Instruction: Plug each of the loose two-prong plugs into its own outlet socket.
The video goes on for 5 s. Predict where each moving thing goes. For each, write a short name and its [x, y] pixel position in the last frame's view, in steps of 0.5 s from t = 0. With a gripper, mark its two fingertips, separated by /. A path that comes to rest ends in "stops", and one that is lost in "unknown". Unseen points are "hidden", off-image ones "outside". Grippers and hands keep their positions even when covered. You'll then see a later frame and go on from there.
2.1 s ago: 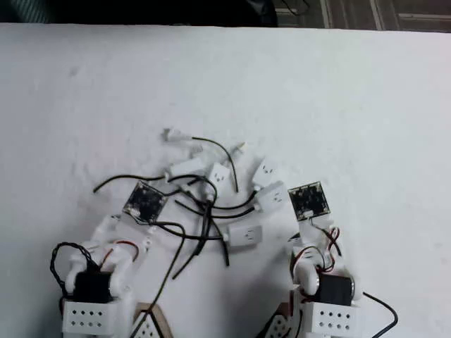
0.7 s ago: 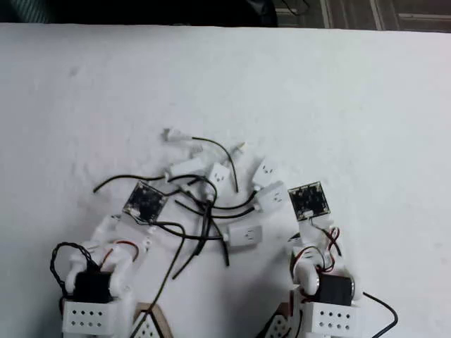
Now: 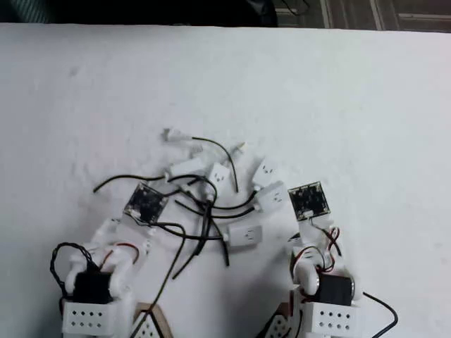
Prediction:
white outlet socket with black cord: [162, 174] [162, 174] [162, 174] [162, 174] hidden hidden hidden hidden hidden hidden [123, 236]
left gripper: [137, 208]/[143, 211] [123, 189]/[128, 192] [126, 166]/[132, 168] [155, 154]/[161, 157] [172, 153]/[180, 158] [174, 160]/[183, 167] [176, 167]/[187, 175] [166, 179]/[176, 187] [156, 192]/[165, 199] [147, 204]/[154, 211] [139, 205]/[146, 212]
right gripper: [296, 229]/[302, 227] [294, 211]/[300, 210] [284, 203]/[289, 200] [287, 208]/[292, 205] [289, 210]/[295, 208] stops

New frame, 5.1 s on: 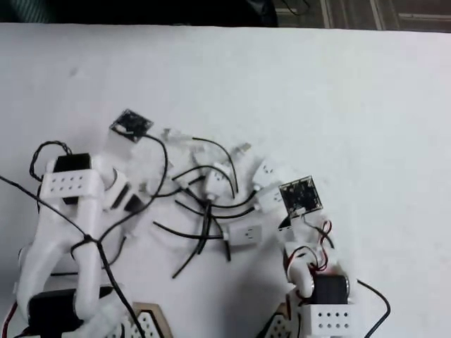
white outlet socket with black cord: [123, 236] hidden hidden hidden hidden hidden hidden [107, 206] [99, 199] [101, 198] [111, 200]
white outlet socket with black cord: [221, 235] [221, 235] [221, 235] [221, 232] [221, 227] [221, 225] [221, 225] [221, 225] [221, 225] [221, 226] [221, 229]
left gripper: [137, 206]/[144, 213] [141, 215]/[148, 222] [145, 224]/[152, 231] [144, 222]/[151, 229] [141, 218]/[148, 224] [137, 211]/[144, 218] [132, 203]/[139, 210] [125, 193]/[132, 201] [114, 182]/[121, 193] [114, 180]/[121, 200] [124, 182]/[125, 211]

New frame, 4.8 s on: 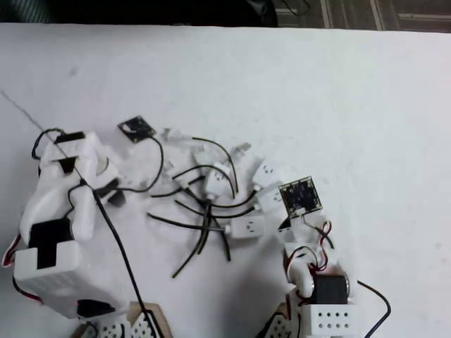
white outlet socket with black cord: [106, 197] [120, 204] [126, 212] [133, 221] [140, 229] stops
white outlet socket with black cord: [221, 227] [220, 232] [224, 233] [229, 234] [233, 235] stops
left gripper: [117, 179]/[123, 203] [134, 187]/[130, 223] [132, 195]/[131, 225] [131, 202]/[133, 227] [130, 210]/[135, 230] [105, 225]/[127, 235] [92, 222]/[117, 227] stops
right gripper: [289, 211]/[295, 209] [289, 211]/[295, 209] [289, 211]/[295, 209] [289, 211]/[295, 209] [289, 211]/[295, 209] [271, 210]/[277, 207] [229, 201]/[237, 197] [207, 191]/[219, 188] [185, 181]/[201, 178] [181, 176]/[200, 174] [182, 173]/[203, 172]

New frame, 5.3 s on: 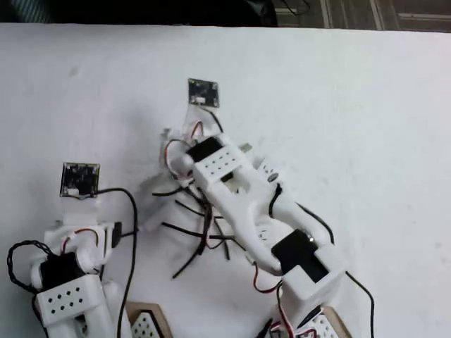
white plug with curved black cord: [185, 177] [185, 177] [186, 177] [187, 178] [192, 183] [197, 188] [196, 188] stops
right gripper: [183, 170]/[204, 170] [176, 177]/[190, 176] [183, 172]/[193, 171] [195, 165]/[202, 164] [221, 155]/[230, 154] [213, 162]/[233, 163] [187, 177]/[206, 181] [182, 180]/[200, 186] [183, 184]/[196, 188] [190, 182]/[197, 184] [198, 179]/[205, 179]

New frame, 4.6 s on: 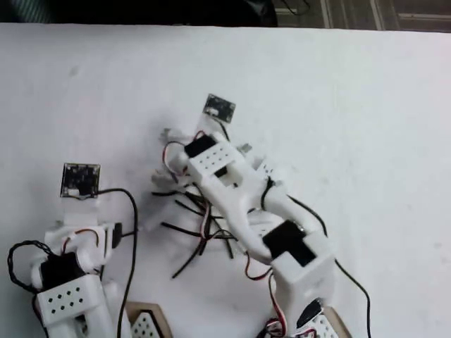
white outlet socket with black cord: [209, 202] [209, 202] [218, 200] [227, 199] [236, 197] [255, 196] [274, 195] [281, 194] stops
white outlet socket with black cord: [250, 204] [250, 204] [253, 207] [256, 211] [259, 214] stops
white plug with curved black cord: [193, 189] [193, 189] [210, 192] [226, 195] [243, 197] [280, 199] [317, 200] [332, 200] [333, 200] [334, 199] [333, 193]
white plug with black cord: [194, 201] [194, 201] [202, 196] [211, 192] [220, 188] stops
right gripper: [192, 181]/[198, 183] [200, 178]/[206, 178] [213, 180]/[219, 179] [226, 182]/[232, 180] [240, 184]/[245, 181] [287, 187]/[292, 183] [335, 189]/[340, 186] [355, 191]/[360, 187] [357, 192]/[361, 188] [359, 193]/[363, 190] [360, 194]/[364, 191]

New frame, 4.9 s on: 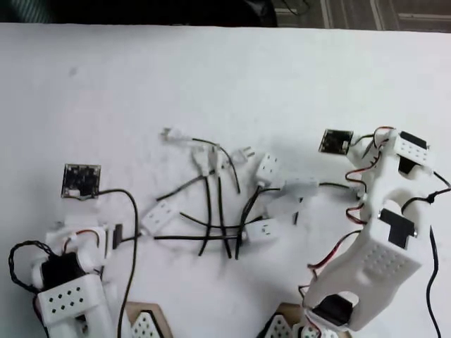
white plug with curved black cord: [333, 190] [331, 204] [335, 190] [275, 166] [214, 141] [169, 146] [155, 150] [149, 158] [150, 175] [159, 190] [167, 205]
left gripper: [92, 223]/[117, 228] [92, 223]/[117, 228] [92, 223]/[117, 228] [90, 212]/[118, 213] [89, 200]/[120, 199] [99, 172]/[137, 167] [124, 153]/[163, 166] [139, 159]/[178, 183] [119, 167]/[159, 181] [80, 170]/[123, 171] [42, 173]/[87, 161]
right gripper: [359, 190]/[364, 187] [362, 210]/[366, 206] [359, 195]/[364, 192] [306, 184]/[311, 180] [253, 172]/[259, 168] [212, 180]/[218, 176] [193, 184]/[199, 180] [187, 180]/[193, 176] [184, 184]/[190, 180] [181, 191]/[186, 187] [178, 199]/[183, 194]

